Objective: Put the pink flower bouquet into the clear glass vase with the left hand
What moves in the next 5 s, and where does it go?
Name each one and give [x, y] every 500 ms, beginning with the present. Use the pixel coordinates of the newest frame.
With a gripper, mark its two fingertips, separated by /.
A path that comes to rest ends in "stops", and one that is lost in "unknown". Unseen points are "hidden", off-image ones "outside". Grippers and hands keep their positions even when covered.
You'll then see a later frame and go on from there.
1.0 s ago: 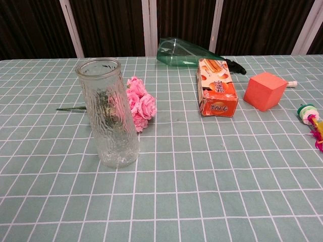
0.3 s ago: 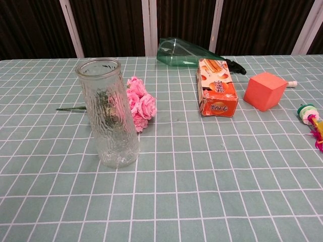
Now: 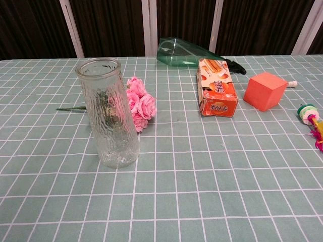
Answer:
pink flower bouquet: [115, 105] [115, 105] [115, 105] [115, 105] [115, 105] [115, 105] [116, 105] [108, 86] [72, 30] [20, 9] [75, 11]
left gripper: outside outside [16, 80]/[41, 43] [69, 110]/[93, 65] [103, 121]/[126, 75] [114, 119]/[132, 80] [119, 112]/[132, 89] [108, 94]/[118, 77] [74, 33]/[82, 22] outside outside

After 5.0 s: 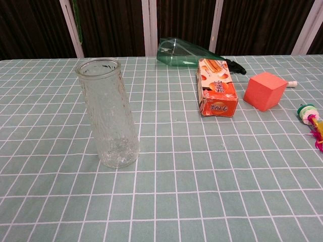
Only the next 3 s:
pink flower bouquet: [75, 11] [92, 14] [95, 25] [89, 36] [87, 43] stops
left gripper: outside outside [81, 1]/[88, 0] [75, 22]/[82, 12] [65, 41]/[72, 21] [28, 43]/[40, 12] outside

